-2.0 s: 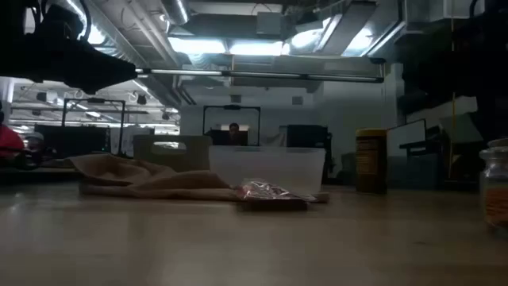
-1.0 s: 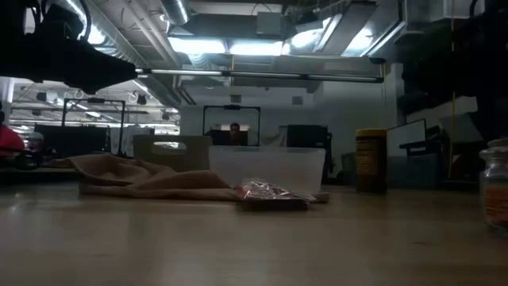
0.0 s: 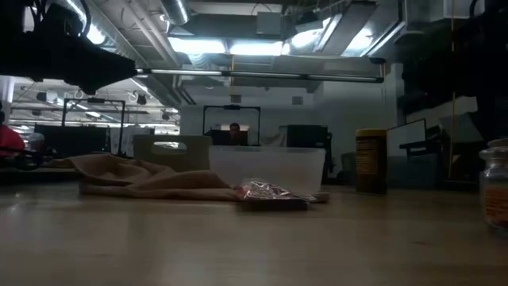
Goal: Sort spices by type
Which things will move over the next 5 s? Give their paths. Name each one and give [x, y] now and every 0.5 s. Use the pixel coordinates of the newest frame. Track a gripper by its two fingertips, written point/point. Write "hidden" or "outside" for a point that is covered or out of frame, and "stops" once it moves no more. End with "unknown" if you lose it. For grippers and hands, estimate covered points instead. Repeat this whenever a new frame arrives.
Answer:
robot's left gripper: [137, 72]/[135, 65] [136, 72]/[136, 64] [126, 71]/[130, 65] [122, 61]/[126, 51] [123, 54]/[131, 41] [102, 93]/[114, 87] [92, 126]/[108, 126] [98, 141]/[115, 142] [83, 161]/[101, 165] [94, 162]/[112, 165] [99, 163]/[110, 165]
robot's right gripper: [415, 62]/[402, 73] [415, 62]/[402, 73] [412, 58]/[400, 69] [412, 57]/[400, 68] [412, 50]/[400, 62] [412, 47]/[401, 59] [412, 48]/[401, 60] [413, 59]/[401, 70] stops

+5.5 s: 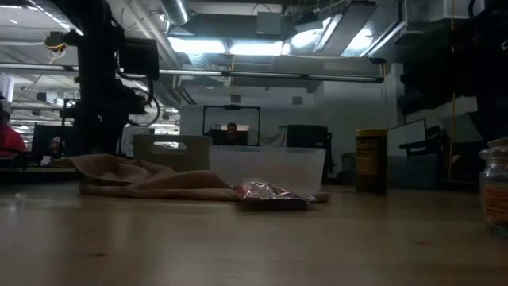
small glass spice jar: hidden [171, 91] [216, 86] [252, 102] [261, 135] hidden hidden hidden hidden hidden hidden
robot's left gripper: [99, 155]/[109, 156] [136, 108]/[145, 104] [217, 81]/[225, 74] [267, 97]/[273, 90] [269, 134]/[276, 131] [245, 155]/[251, 155] [245, 165]/[250, 165] [249, 162]/[257, 162] [256, 139]/[263, 138] [245, 101]/[252, 98] [211, 96]/[218, 92]
robot's right gripper: [413, 61]/[401, 72] [413, 60]/[401, 72] [413, 60]/[401, 71] [412, 58]/[401, 69] [409, 61]/[399, 71] [409, 61]/[399, 72] [409, 62]/[399, 73] [409, 63]/[399, 73] [401, 61]/[394, 74] [401, 38]/[392, 60] [380, 42]/[377, 58]

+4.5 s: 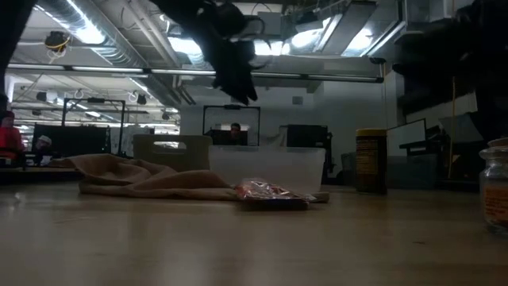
spice canister with yellow lid: [371, 160] [371, 160] [371, 160] [371, 160] [372, 160] [372, 160] [372, 160] [363, 137] [367, 123] [366, 137] [362, 162]
robot's left gripper: [245, 101]/[252, 98] [211, 96]/[218, 92] [200, 101]/[206, 97] stops
robot's right gripper: [401, 38]/[392, 60] [380, 42]/[377, 58] [356, 83]/[358, 90] [354, 118]/[361, 123] [359, 124]/[365, 130] [364, 138]/[370, 141] [373, 161]/[374, 160] [363, 136]/[362, 137] [368, 119]/[369, 119] [365, 131]/[371, 131] [360, 161]/[366, 160]

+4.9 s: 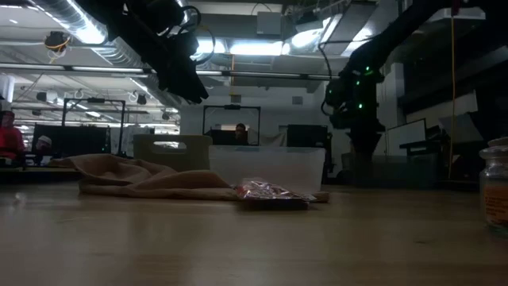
robot's left gripper: [200, 101]/[206, 98] [200, 101]/[206, 98] [200, 101]/[206, 97] [200, 101]/[206, 98] [180, 108]/[185, 104] [168, 84]/[170, 75] [164, 89]/[165, 79] [165, 85]/[164, 75] [165, 81]/[162, 69] [171, 49]/[162, 32] [167, 42]/[153, 20]
robot's right gripper: [361, 157]/[367, 156] [361, 165]/[368, 163] [375, 153]/[382, 153] [388, 132]/[396, 132] [380, 79]/[388, 87] [354, 37]/[351, 53] [337, 30]/[322, 47] [346, 78]/[320, 86] [381, 92]/[337, 91] [367, 74]/[324, 70] [330, 157]/[299, 126]

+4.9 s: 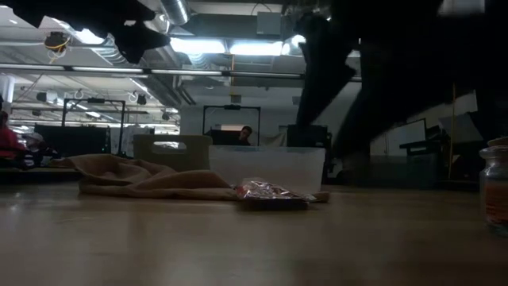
shiny plastic spice packet: [271, 195] [271, 195] [271, 195] [268, 195] [264, 188] [260, 182] [255, 175] [219, 134] [204, 118] [200, 121] [199, 126]
tan cloth: [165, 180] [165, 180] [165, 180] [165, 180] [165, 180] [165, 180] [165, 180] [179, 179] [181, 179] [181, 179] [162, 180]
white paper tag: [297, 198] [297, 198] hidden [294, 198] [292, 194] [291, 190] [288, 185] [246, 143] [230, 127] [231, 126] [265, 195]
robot's left gripper: [168, 41]/[154, 19] [167, 49]/[152, 26] [167, 49]/[152, 26] [166, 50]/[151, 27] [166, 50]/[151, 27] [159, 42]/[137, 18] [151, 54]/[123, 30] [187, 80]/[158, 79] [208, 99]/[184, 104] [205, 110]/[195, 113] [201, 111]/[200, 111]
robot's right gripper: [331, 141]/[300, 114] [313, 185]/[290, 147] [288, 194]/[280, 168] [278, 200]/[275, 183] [270, 201]/[271, 197] [265, 188]/[265, 187] [272, 165]/[272, 166] [225, 108]/[225, 109] [211, 90]/[212, 91] [212, 91]/[212, 92] [212, 85]/[214, 94]

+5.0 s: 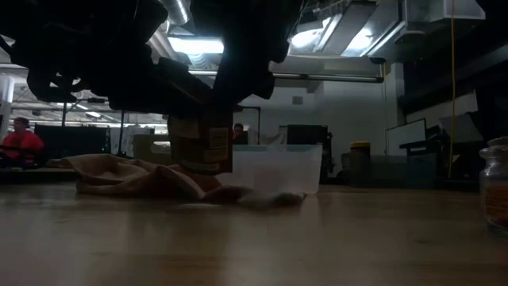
shiny plastic spice packet: [199, 126] [210, 107] [218, 95] [201, 126] [184, 148] [177, 153] [178, 152] stops
white paper tag: [265, 195] [273, 203] stops
robot's left gripper: [201, 111]/[200, 111] [214, 88]/[213, 88] [225, 72]/[226, 71] [206, 112]/[207, 112] [191, 131]/[192, 130] [182, 138]/[185, 138] [179, 140]/[181, 140] [178, 139]/[181, 139] [173, 139]/[183, 138] [174, 115]/[183, 114] [169, 82]/[176, 77]
robot's right gripper: [212, 85]/[214, 94] [266, 77]/[267, 88] [303, 42]/[301, 49] [350, 57]/[347, 62] [352, 72]/[350, 78] [354, 88]/[352, 93] [353, 87]/[351, 92] [357, 86]/[353, 93] [357, 87]/[353, 93] [361, 91]/[357, 96] [361, 90]/[357, 96]

